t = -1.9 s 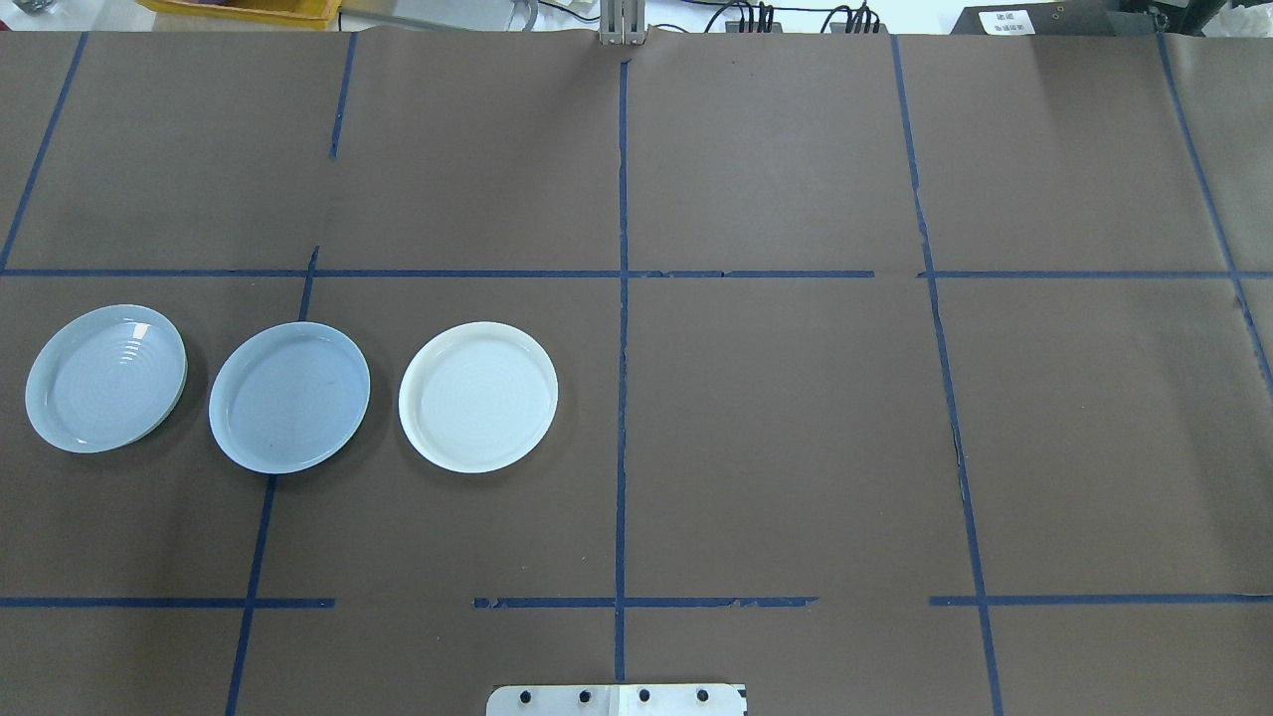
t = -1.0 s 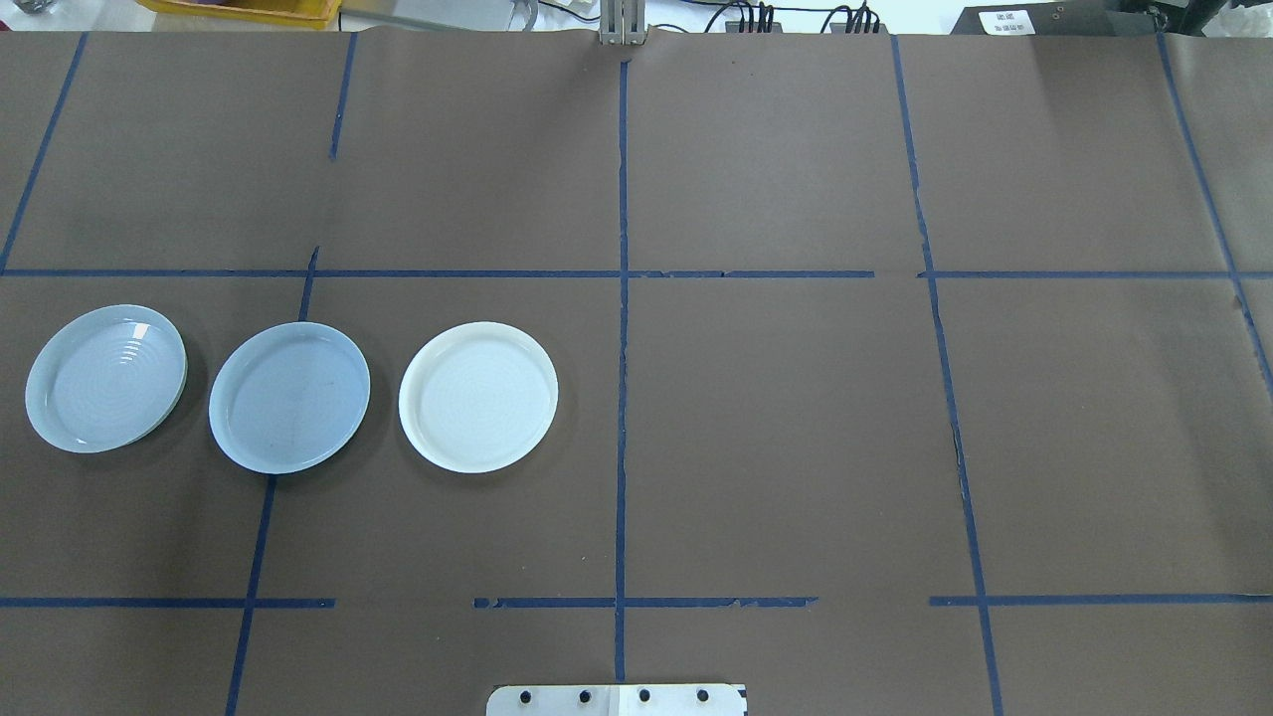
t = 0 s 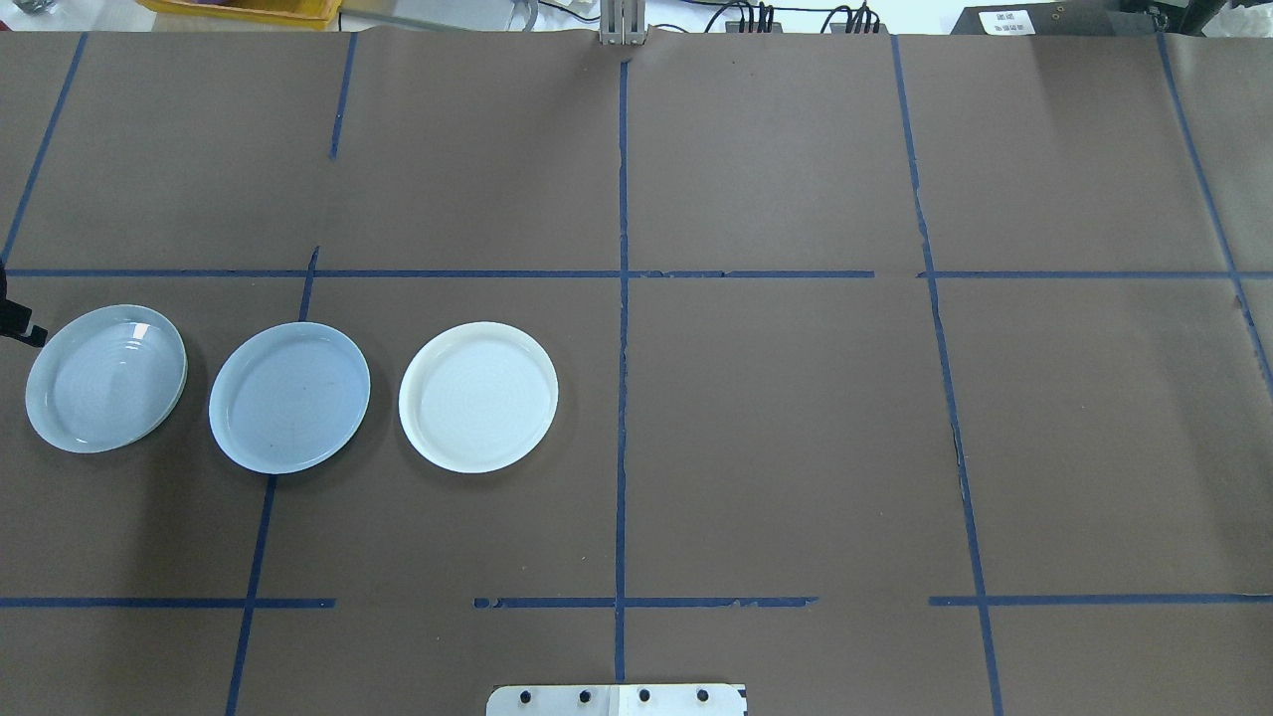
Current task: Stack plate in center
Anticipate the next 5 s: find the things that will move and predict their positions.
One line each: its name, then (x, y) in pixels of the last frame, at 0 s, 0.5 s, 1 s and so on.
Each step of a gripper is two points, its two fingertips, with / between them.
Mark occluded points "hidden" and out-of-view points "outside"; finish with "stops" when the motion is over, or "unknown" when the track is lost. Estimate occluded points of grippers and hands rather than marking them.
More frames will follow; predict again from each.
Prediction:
glossy pale blue plate: (105, 378) (105, 378) (106, 378) (111, 378) (112, 375) (101, 338) (174, 340) (260, 373) (285, 392) stops
black robot gripper: (46, 338)/(0, 356) (62, 357)/(1, 373) (64, 370)/(10, 380) (46, 372)/(34, 378) (38, 370)/(32, 376) (25, 339)/(19, 345) (95, 346)/(87, 352) (182, 382)/(174, 390) (222, 386)/(190, 401) (254, 361)/(189, 388) (373, 360)/(307, 395)

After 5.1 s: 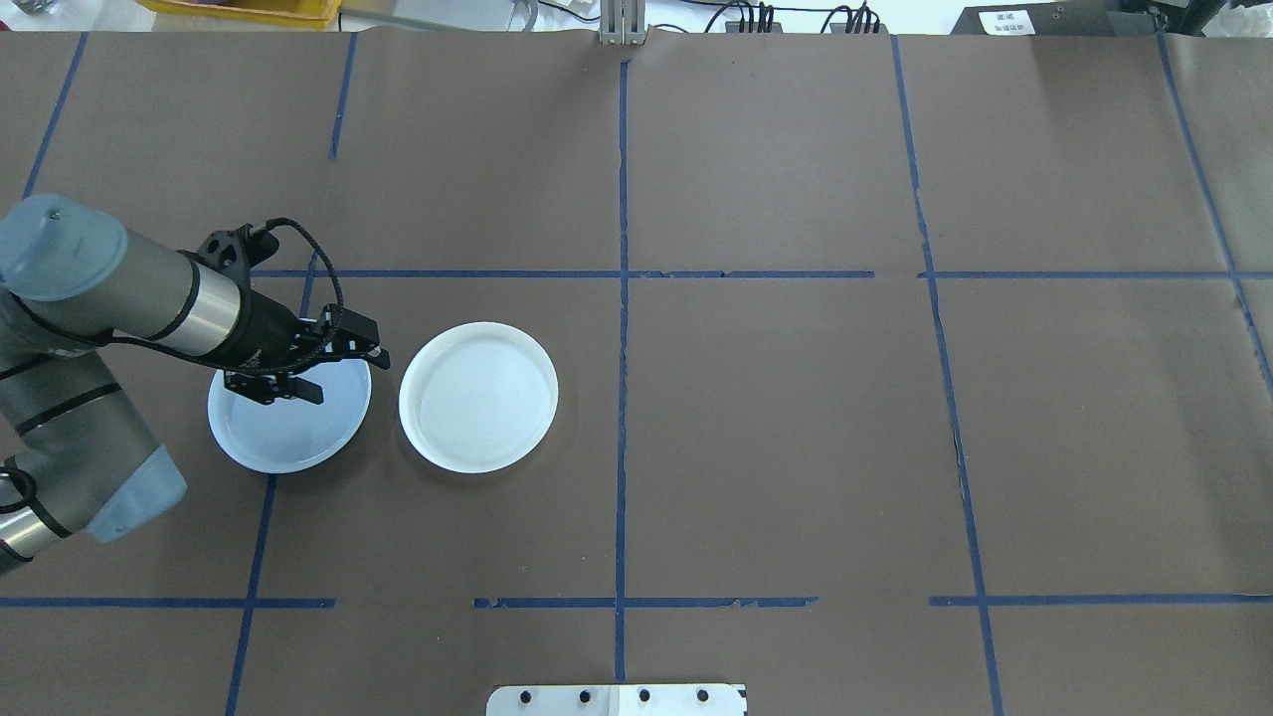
white plate: (477, 398) (477, 398) (486, 398) (496, 404) (487, 390) (384, 344) (275, 366) (274, 379) (286, 394) stops
black robot gripper: (388, 360)/(322, 396) (441, 385)/(375, 419) (439, 416)/(411, 433) (432, 431)/(421, 439) (412, 415)/(406, 422) (300, 363)/(292, 371) (191, 374)/(183, 382) (190, 376)/(169, 387) (181, 358)/(135, 375) (129, 318)/(70, 337) (56, 292)/(0, 310)

